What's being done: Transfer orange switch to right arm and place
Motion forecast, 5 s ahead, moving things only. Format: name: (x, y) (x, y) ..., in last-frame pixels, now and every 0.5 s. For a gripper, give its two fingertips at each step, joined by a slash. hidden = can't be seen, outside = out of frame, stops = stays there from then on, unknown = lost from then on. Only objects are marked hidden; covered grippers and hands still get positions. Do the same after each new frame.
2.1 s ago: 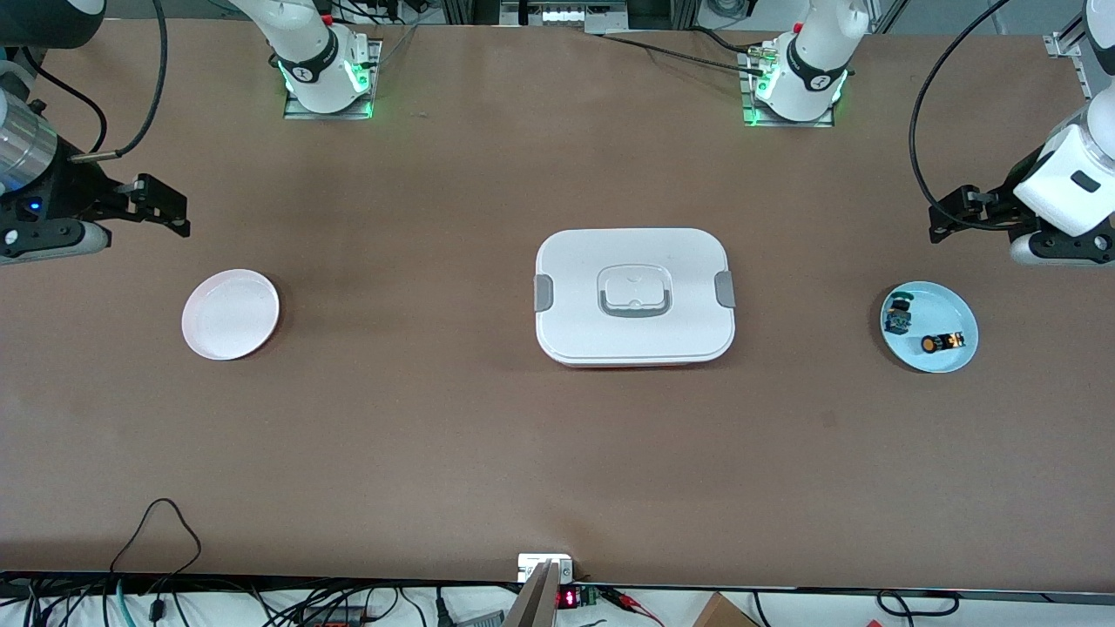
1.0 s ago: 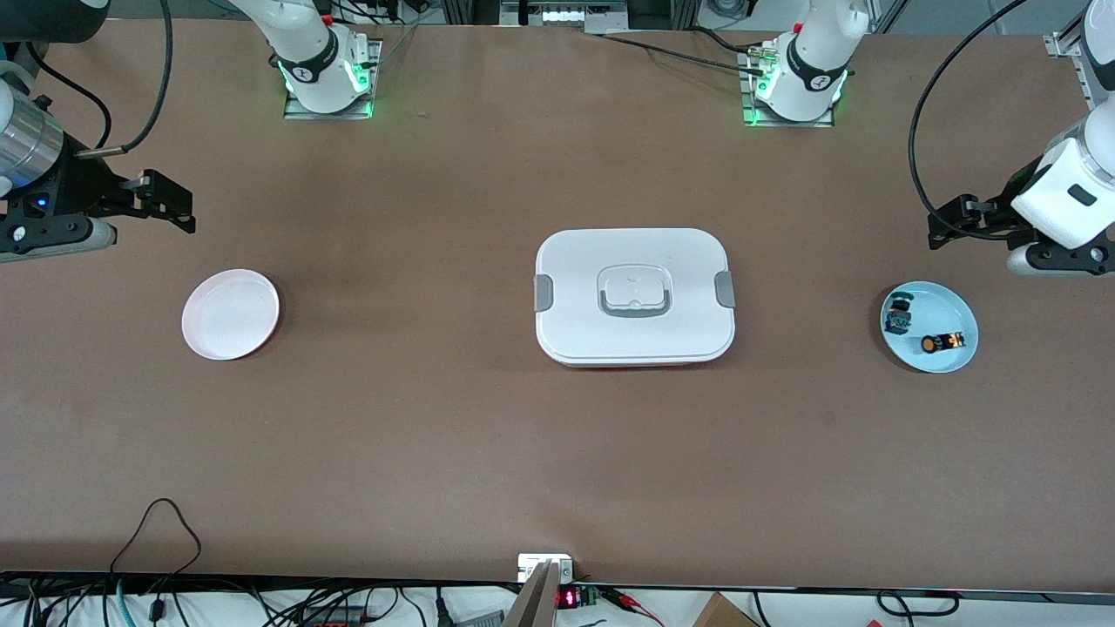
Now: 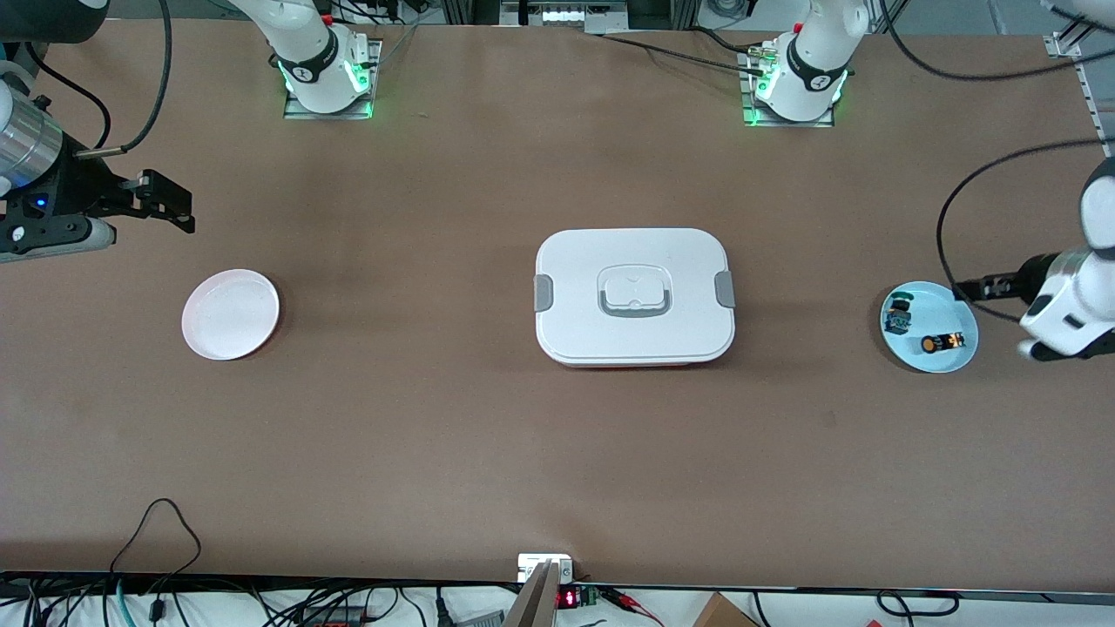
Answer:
orange and black switch: (943, 343) (943, 343) (943, 343) (943, 343) (943, 343) (941, 344) (939, 344) (946, 338) (969, 323) (972, 296) (876, 284)
robot's left gripper: (954, 289)/(1012, 281) (939, 333)/(990, 326) (937, 341)/(979, 332) (941, 351)/(982, 340) (936, 350)/(976, 339) (921, 351)/(959, 343) (921, 350)/(955, 343) (920, 341)/(949, 337) (958, 324)/(988, 321) (967, 297)/(1001, 302) (860, 279)/(893, 300)

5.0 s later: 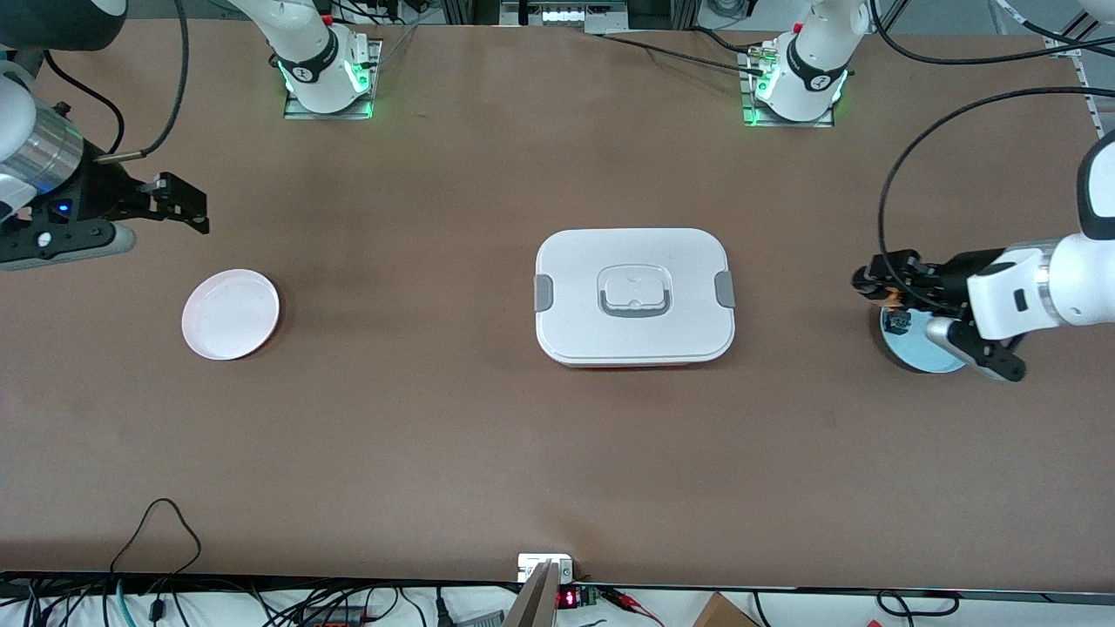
orange and black switch: (873, 284) (798, 285) (684, 295) (602, 294) (564, 289) (526, 283) (523, 282) (523, 282) (524, 282) (513, 283) (439, 288)
robot's left gripper: (857, 279)/(889, 299) (793, 274)/(808, 302) (668, 271)/(675, 314) (572, 269)/(569, 316) (520, 256)/(516, 304) (521, 258)/(517, 305) (520, 257)/(517, 304) (519, 255)/(515, 302) (522, 254)/(518, 305) (540, 249)/(536, 315) (637, 256)/(627, 313)
robot's right gripper: (132, 239)/(202, 227) (171, 221)/(238, 202) (297, 214)/(338, 184) (407, 243)/(424, 227) (458, 273)/(463, 268) (483, 279)/(482, 277) (510, 281)/(511, 280) (523, 279)/(525, 278) (526, 284)/(527, 283) (523, 289)/(523, 288) (443, 295)/(447, 290)

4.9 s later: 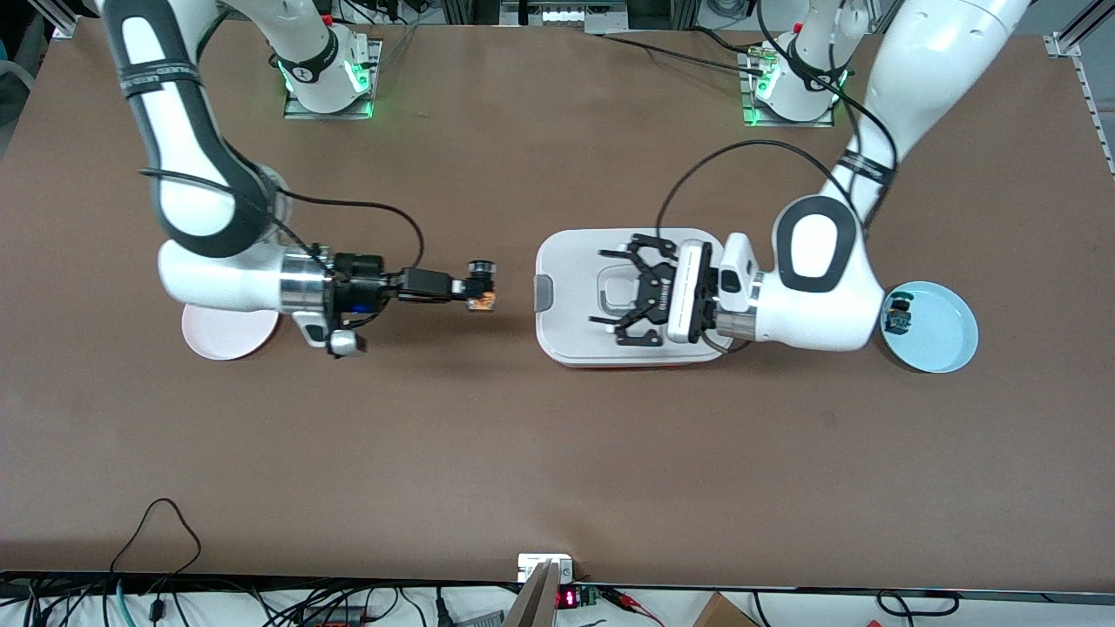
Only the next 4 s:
orange and black switch: (481, 286) (339, 293) (288, 304) (238, 315) (235, 320) stops
robot's left gripper: (601, 256)/(592, 316) (694, 246)/(692, 299) (790, 224)/(815, 276) (875, 231)/(934, 277) (883, 254)/(950, 294) (889, 240)/(962, 264) (940, 255)/(1013, 259) (927, 245)/(999, 249) (922, 244)/(993, 249)
robot's right gripper: (480, 292)/(483, 289) (323, 300)/(333, 295) (177, 320)/(194, 314) (211, 327)/(228, 322) (228, 329)/(244, 325) (207, 338)/(248, 327) (169, 282)/(227, 270) (126, 232)/(195, 218) (122, 213)/(188, 201)

